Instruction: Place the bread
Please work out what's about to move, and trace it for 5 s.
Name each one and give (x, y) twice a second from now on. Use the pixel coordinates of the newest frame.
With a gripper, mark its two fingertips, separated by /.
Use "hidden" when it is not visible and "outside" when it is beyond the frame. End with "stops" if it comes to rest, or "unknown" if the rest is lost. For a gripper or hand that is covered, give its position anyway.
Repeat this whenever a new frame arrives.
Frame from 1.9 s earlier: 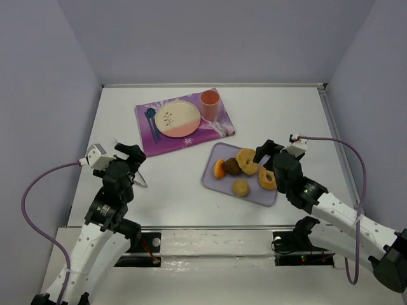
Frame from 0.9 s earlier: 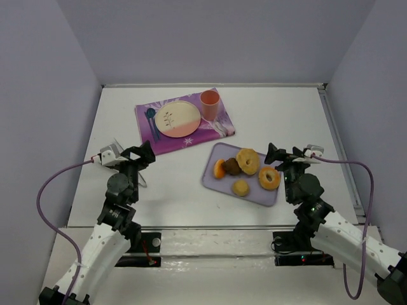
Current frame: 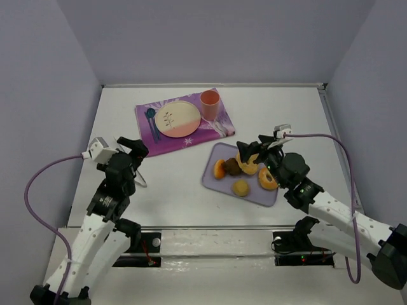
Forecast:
metal tongs: (124, 165) (124, 165) (124, 165) (124, 165) (123, 163) (122, 156) (148, 149) (198, 165) (211, 185) (220, 193) (224, 194)
robot's left gripper: (126, 156)/(140, 140) (125, 174)/(139, 156) (120, 179)/(134, 161) (121, 176)/(135, 160) (121, 177)/(134, 162) (123, 170)/(127, 166) (143, 146)/(148, 142) (197, 170)/(205, 172) (206, 189)/(216, 193) (210, 191)/(223, 198) (212, 192)/(226, 199)
robot's right gripper: (239, 140)/(260, 135) (243, 140)/(264, 140) (240, 144)/(260, 144) (240, 144)/(260, 143) (240, 144)/(260, 144) (242, 142)/(263, 142) (243, 140)/(264, 141) (248, 139)/(268, 141) (248, 141)/(269, 142) stops

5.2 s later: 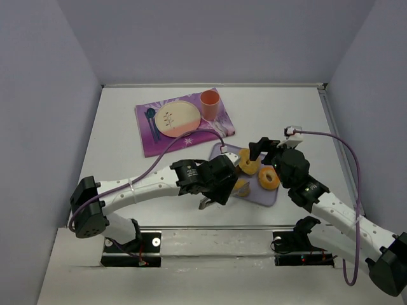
metal tongs: (225, 194) (228, 194) (231, 190) (221, 168) (193, 133) (178, 118) (178, 116) (174, 112) (177, 141) (184, 176) (187, 193)
small round yellow bun: (240, 187) (243, 188) (247, 185) (233, 157) hidden hidden hidden hidden (181, 112) stops
robot's left gripper: (214, 193)/(227, 200) (217, 193)/(230, 201) (224, 193)/(232, 199) (222, 171)/(231, 176) (177, 136)/(186, 135) (175, 123)/(183, 122) (173, 123)/(186, 122) (170, 114)/(183, 113) (176, 148)/(188, 146) (180, 184)/(192, 181) (181, 200)/(195, 196)
robot's right gripper: (252, 141)/(272, 143) (252, 142)/(273, 144) (254, 141)/(275, 144) (258, 140)/(279, 144) stops

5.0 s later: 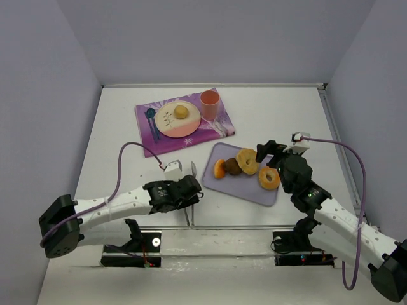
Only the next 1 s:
robot's left gripper: (181, 201)/(196, 196) (182, 189)/(204, 183) (148, 154)/(167, 141)

